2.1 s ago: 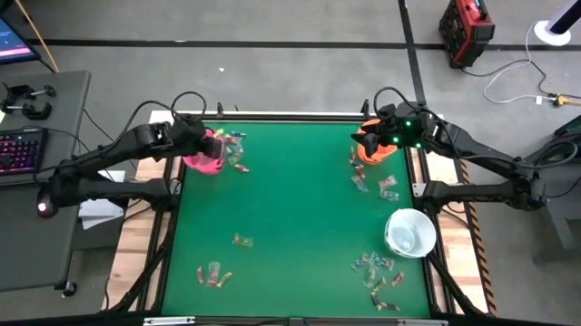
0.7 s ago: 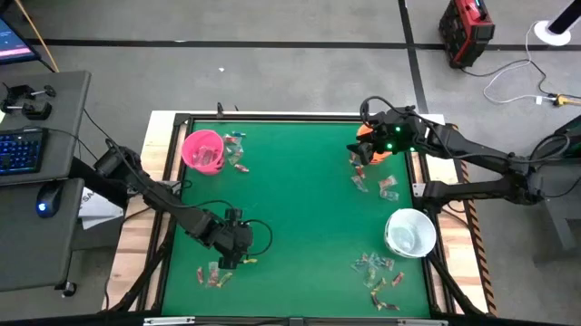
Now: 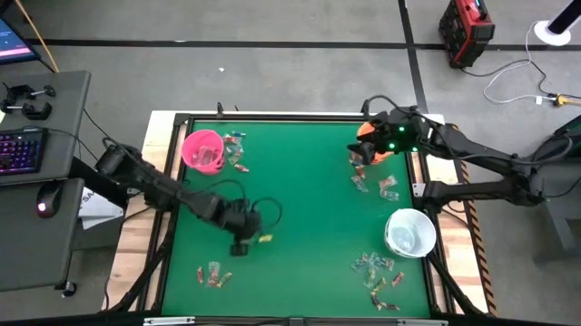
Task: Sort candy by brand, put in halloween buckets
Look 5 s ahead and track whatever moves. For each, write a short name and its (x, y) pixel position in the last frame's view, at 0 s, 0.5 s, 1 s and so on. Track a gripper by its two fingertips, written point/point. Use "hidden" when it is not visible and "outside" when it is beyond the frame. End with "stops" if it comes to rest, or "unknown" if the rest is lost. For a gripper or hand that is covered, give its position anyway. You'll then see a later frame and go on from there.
white bucket: (410, 233) (410, 233) (410, 233) (409, 233) (404, 233) (394, 231) stops
robot's left gripper: (253, 231)/(253, 232) (276, 209)/(276, 209) (245, 245)/(245, 248) (237, 215)/(238, 217) (243, 212)/(243, 215) (246, 208)/(247, 211) (248, 228)/(248, 235) (246, 232)/(247, 246) (271, 235)/(271, 235) (249, 247)/(246, 255) (252, 242)/(244, 255)
robot's right gripper: (347, 146)/(356, 139) (355, 144)/(361, 137) (368, 185)/(373, 177) (402, 228)/(402, 228) (391, 228)/(391, 228) (375, 234)/(375, 234) (386, 210)/(386, 210) (387, 207)/(387, 207) (384, 203)/(384, 203) (383, 199)/(383, 199) (382, 197)/(382, 197)

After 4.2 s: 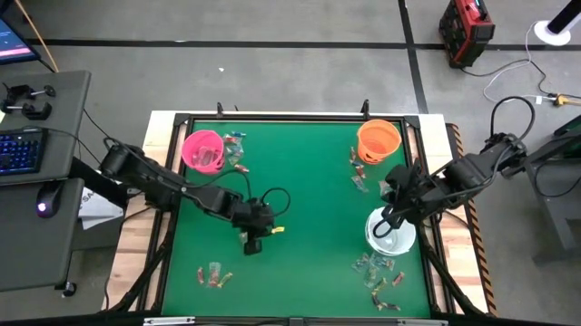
yellowish candy in clear wrapper: (246, 238) hidden hidden hidden hidden (386, 223) (383, 224) (381, 228) (379, 234) stops
robot's left gripper: (267, 234)/(267, 236) (253, 241)/(246, 253) (253, 243)/(246, 254) (267, 230)/(267, 230) (331, 194)/(331, 194) (380, 218)/(380, 218) (389, 224)/(390, 228) (392, 214)/(393, 229) (390, 221)/(389, 238) stops
robot's right gripper: (383, 199)/(383, 199) (383, 198)/(383, 198) (382, 196)/(382, 196) (377, 194)/(377, 194) (365, 159)/(365, 159) (368, 152)/(368, 152) (368, 152)/(368, 152) (369, 152)/(369, 152) (371, 182)/(371, 182) (392, 216)/(392, 216) (382, 217)/(382, 217)

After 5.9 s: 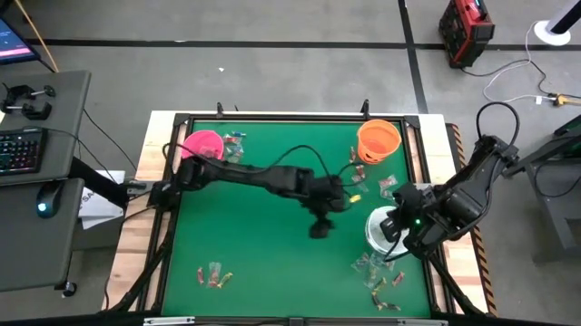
red candy in clear wrapper: (213, 273) (213, 273) (213, 273) (212, 275) hidden (316, 217) (364, 228) (385, 236) stops
robot's left gripper: (333, 214)/(332, 229) (248, 247)/(247, 262) (209, 264)/(220, 272) (209, 264)/(219, 271) (230, 246)/(230, 246) (299, 210)/(299, 210) (375, 225)/(375, 225) (387, 229)/(388, 232) (347, 174)/(350, 187) (267, 133)/(273, 143) (239, 144)/(244, 154)
robot's right gripper: (388, 213)/(388, 213) (385, 206)/(385, 206) (384, 205)/(384, 205) (384, 206)/(384, 206) (384, 206)/(384, 206) (378, 192)/(378, 192) (379, 177)/(379, 177) (379, 177)/(379, 177) (380, 177)/(380, 177) (380, 175)/(380, 175) (378, 158)/(378, 158)

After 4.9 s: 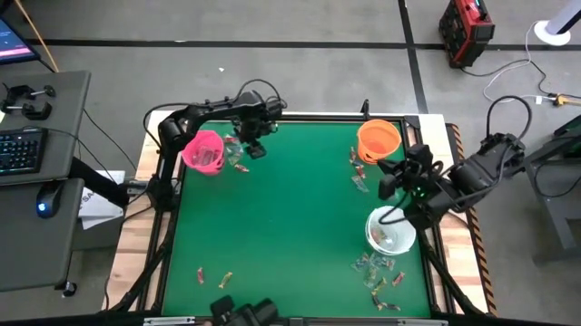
green candy in clear wrapper: (234, 158) (234, 158) (238, 157) hidden hidden (264, 153) hidden hidden hidden hidden hidden
blue candy in clear wrapper: (235, 149) (235, 149) (238, 149) hidden hidden hidden (256, 147) stops
robot's left gripper: (241, 143)/(247, 153) (232, 150)/(236, 160) (238, 156)/(238, 157) (249, 141)/(249, 141) (251, 144)/(252, 144) (250, 139)/(254, 146) (262, 146)/(265, 153) (261, 145)/(264, 152) (263, 147)/(267, 154) stops

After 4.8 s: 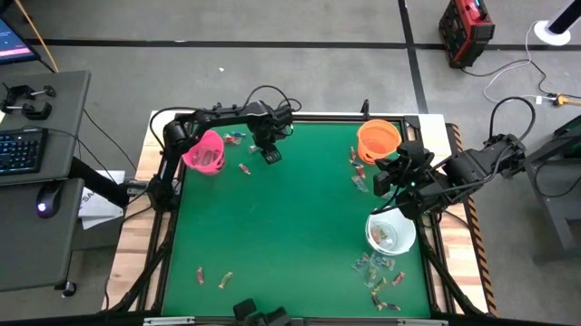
green candy in clear wrapper: hidden hidden (340, 206) (356, 215) (372, 224) (385, 231) stops
blue candy in clear wrapper: (256, 147) (256, 147) (256, 147) (256, 147) (256, 147) (256, 147) (256, 147) hidden hidden hidden (298, 167)
robot's left gripper: (263, 149)/(267, 155) (276, 150)/(276, 150) (338, 203)/(338, 203) (365, 228)/(365, 228) (383, 230)/(383, 230) (380, 218)/(380, 228) (309, 164)/(311, 175) (252, 138)/(258, 147) (248, 143)/(254, 152) (250, 149)/(251, 150) (290, 163)/(290, 163)
robot's right gripper: (376, 161)/(376, 161) (376, 161)/(376, 161) (375, 160)/(375, 160) (376, 152)/(376, 152) stops

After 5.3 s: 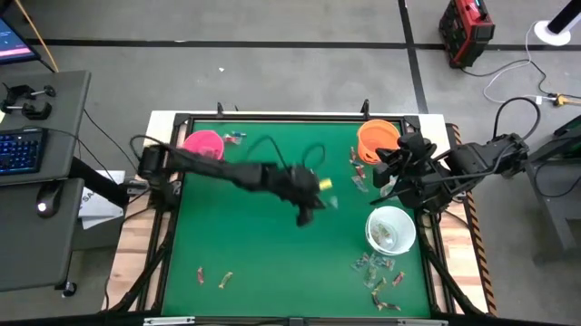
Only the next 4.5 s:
blue candy in clear wrapper: (333, 201) (366, 234) (384, 232) (386, 242) (386, 242) hidden hidden hidden hidden hidden
robot's left gripper: (325, 207)/(325, 207) (369, 236)/(369, 236) (374, 223)/(374, 231) (338, 226)/(337, 238) (314, 187)/(316, 196) (282, 162)/(287, 170) stops
robot's right gripper: (377, 151)/(377, 151) (374, 151)/(374, 151) (370, 152)/(370, 152) (365, 172)/(365, 172) (357, 248)/(358, 246) (359, 282)/(351, 265) (362, 276)/(353, 261) (356, 266)/(353, 261) (351, 224)/(351, 224) (391, 221)/(391, 221)

